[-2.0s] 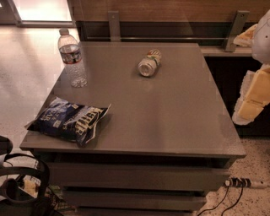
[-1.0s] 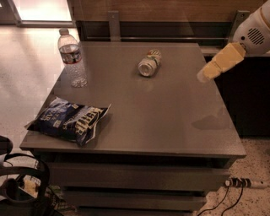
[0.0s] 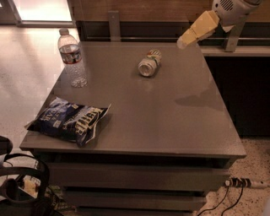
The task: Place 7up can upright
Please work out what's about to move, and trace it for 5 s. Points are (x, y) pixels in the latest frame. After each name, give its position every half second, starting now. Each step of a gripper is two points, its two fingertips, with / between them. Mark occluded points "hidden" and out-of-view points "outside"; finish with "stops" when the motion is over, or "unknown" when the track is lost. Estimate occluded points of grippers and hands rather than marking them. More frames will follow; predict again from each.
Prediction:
robot gripper with yellow fingers: (180, 45)/(226, 31) (163, 40)/(216, 36) (150, 33)/(206, 40) (149, 34)/(203, 49) (149, 36)/(202, 54) (149, 39)/(201, 57) (139, 45)/(194, 57) (136, 46)/(190, 57) (134, 47)/(186, 57) (131, 47)/(183, 56) (132, 51)/(181, 59)

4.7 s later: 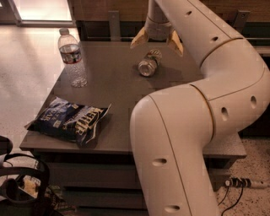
7up can: (150, 63) (150, 63) (152, 63) (154, 64) (154, 63) (156, 61) (160, 55) (170, 45) (180, 34) (187, 25) (191, 16)
robot gripper with yellow fingers: (131, 47)/(182, 56) (132, 52)/(181, 60) (139, 58)/(174, 63) (144, 61)/(166, 65) (145, 60)/(165, 64) (146, 58)/(167, 62) (151, 52)/(171, 57) (160, 41)/(181, 45) (167, 29)/(190, 32) (173, 18)/(196, 21) (176, 8)/(196, 8)

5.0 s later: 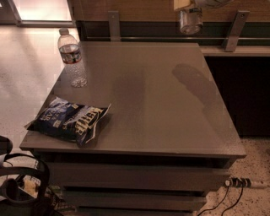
7up can: (191, 16) (188, 14) (188, 11) (198, 8) (197, 10) (187, 11) (189, 8) (189, 14) (185, 23) (180, 33) (172, 41)
robot gripper with yellow fingers: (176, 8)/(196, 8) (173, 7)/(193, 5) (174, 4)/(192, 2) (188, 1)/(202, 0) (189, 3)/(202, 0) (179, 4)/(193, 1) (181, 2)/(194, 0) (180, 9)/(194, 5) (176, 19)/(190, 14) (170, 30)/(184, 24) (162, 38)/(176, 32)

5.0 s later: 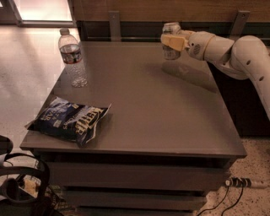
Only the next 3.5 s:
7up can: (172, 41) (169, 45) (172, 50) (173, 51) (174, 52) (174, 52) (174, 51) (177, 54)
robot gripper with yellow fingers: (162, 38)/(176, 32) (159, 43)/(174, 37) (163, 50)/(178, 41) (164, 51)/(179, 43) (165, 52)/(179, 44) (165, 52)/(179, 44) (165, 51)/(179, 43) (161, 56)/(183, 41)

